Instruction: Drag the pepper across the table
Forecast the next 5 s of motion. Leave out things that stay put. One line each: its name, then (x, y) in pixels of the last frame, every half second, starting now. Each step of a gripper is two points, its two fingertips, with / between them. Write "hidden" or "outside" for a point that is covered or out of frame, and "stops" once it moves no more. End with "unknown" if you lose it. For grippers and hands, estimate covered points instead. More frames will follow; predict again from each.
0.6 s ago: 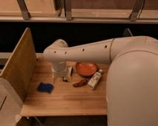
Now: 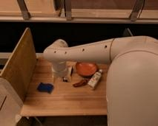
robot's right gripper: (55, 83)/(71, 81) (55, 83)/(70, 81) (55, 83)/(70, 81) (55, 83)/(71, 81) (64, 81)/(79, 80) (66, 77)/(80, 81) (66, 78)/(80, 81) (74, 78)/(87, 82) (78, 79)/(90, 83) (78, 81)/(90, 85) (78, 81)/(90, 85)

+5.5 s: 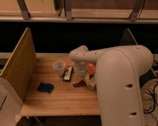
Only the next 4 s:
dark red pepper: (81, 83) (81, 83) (81, 84) (79, 86) (77, 88) (70, 89) (62, 89) (58, 89) (58, 89)
robot's right gripper: (77, 80)/(89, 85) (75, 81)/(87, 86) (75, 84)/(84, 88) (79, 86)/(80, 86) (77, 90)/(78, 90) (71, 90)/(72, 91) (62, 91)/(63, 91) (58, 92)/(61, 92) (54, 91)/(65, 92)

